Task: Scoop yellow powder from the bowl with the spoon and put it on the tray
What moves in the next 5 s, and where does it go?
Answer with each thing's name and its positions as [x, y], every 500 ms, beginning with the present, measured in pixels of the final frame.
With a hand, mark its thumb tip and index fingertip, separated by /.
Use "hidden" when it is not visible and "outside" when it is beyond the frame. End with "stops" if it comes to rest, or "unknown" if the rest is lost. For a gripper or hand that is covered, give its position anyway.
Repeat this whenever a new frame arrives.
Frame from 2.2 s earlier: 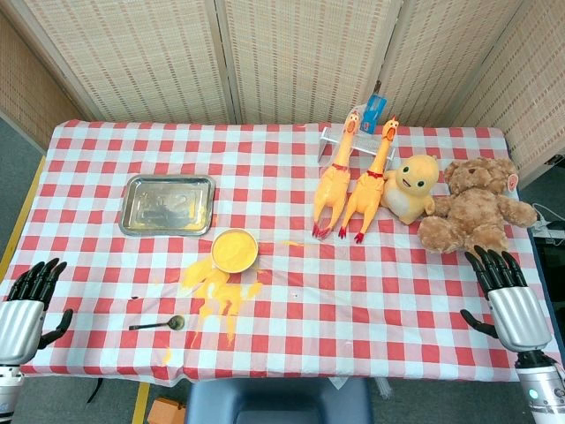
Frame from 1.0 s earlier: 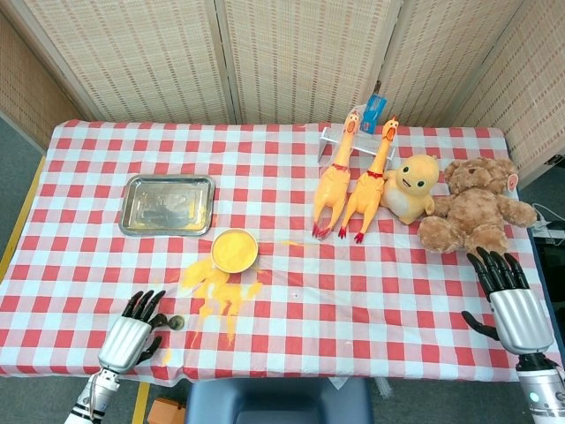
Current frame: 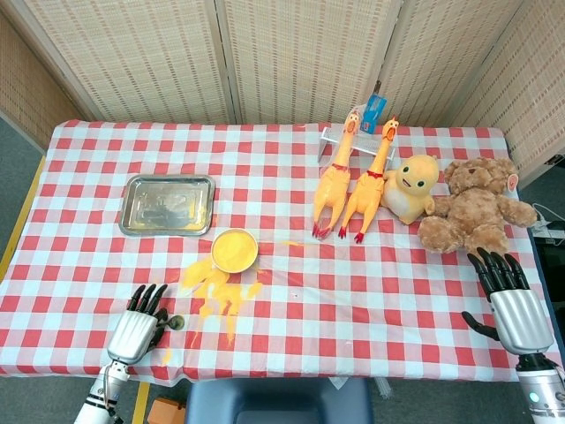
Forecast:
small dark metal spoon: [160, 324] [160, 324] [159, 326] [158, 325] [159, 324] [156, 320] [159, 294] [186, 267] [212, 254] stops
left robot hand: [163, 326]/[165, 314] [163, 324]/[164, 314] [162, 324]/[164, 314] [162, 323]/[163, 313] [162, 322]/[164, 312] [160, 320]/[162, 309] [161, 296]/[163, 285] [187, 269]/[191, 256] [214, 255]/[220, 240] [217, 251]/[224, 235] [209, 250]/[216, 233]

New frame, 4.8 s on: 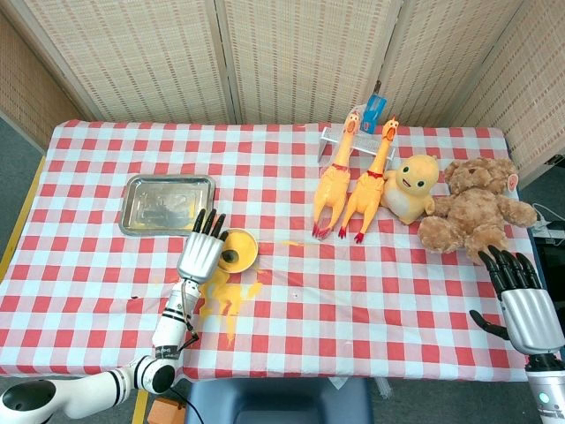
left robot hand: [219, 250]/[227, 233] [194, 250]/[199, 234] [184, 247]/[190, 231] [187, 247]/[193, 232] [190, 250]/[195, 235] [190, 253]/[194, 239] stops
right robot hand: [471, 312]/[479, 253] [468, 317]/[475, 257] [464, 319]/[470, 260] stops

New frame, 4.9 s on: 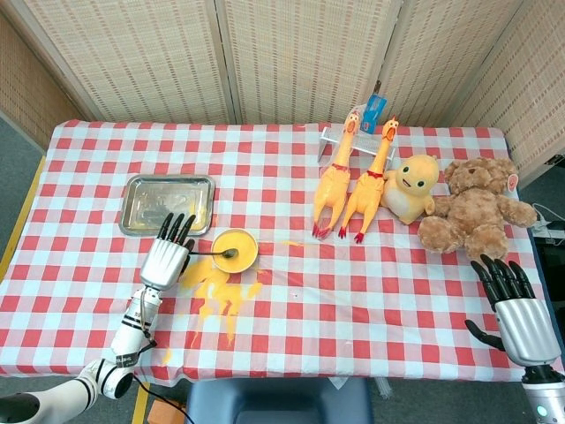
small dark metal spoon: [214, 254] [215, 254] [215, 259] [216, 258] [217, 257] [219, 254] [220, 253] [217, 248] [215, 239] [218, 243] [219, 254]
left robot hand: [190, 254]/[193, 241] [190, 254]/[194, 241] [191, 255]/[195, 241] [191, 253]/[194, 240] [193, 250]/[196, 237] [196, 248]/[199, 235] [197, 247]/[202, 234] [195, 242]/[201, 229] [193, 234]/[198, 221] [196, 238]/[201, 226] [199, 249]/[204, 236]

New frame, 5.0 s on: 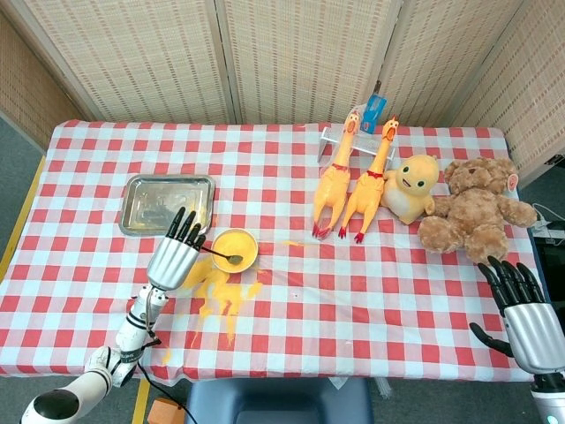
small dark metal spoon: [219, 254] [212, 243] [214, 236] [216, 237] [217, 244] [214, 253] [207, 239] [210, 241] [211, 244] [208, 251] [207, 254]
left robot hand: [199, 249]/[204, 236] [193, 237]/[198, 224] [194, 231]/[199, 218] [196, 234]/[202, 221] [197, 245]/[202, 233] [192, 253]/[198, 240] [192, 238]/[196, 226] [195, 243]/[199, 232] [197, 250]/[200, 239] [195, 256]/[197, 244] [194, 253]/[195, 242]

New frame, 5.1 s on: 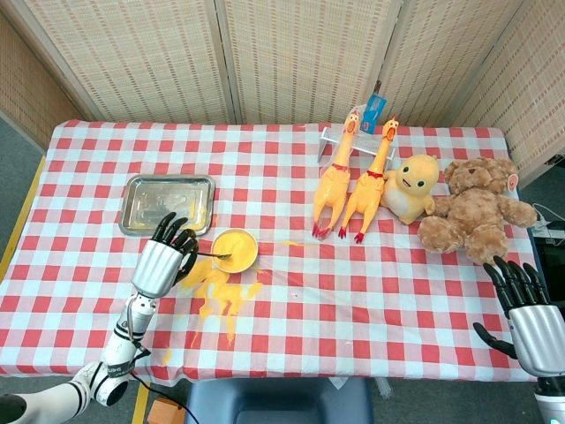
small dark metal spoon: [207, 254] [214, 258] [209, 251] [208, 244] [209, 232] [207, 233] [185, 216] [163, 210] [158, 212] [158, 219] [157, 223]
left robot hand: [194, 253]/[194, 241] [202, 253]/[201, 241] [190, 242]/[192, 232] [190, 233]/[192, 223] [192, 225]/[194, 215] [189, 228]/[190, 219] [166, 211]/[166, 201] [146, 204]/[146, 194] [139, 206]/[139, 195] [135, 209]/[134, 190] [136, 213]/[135, 178]

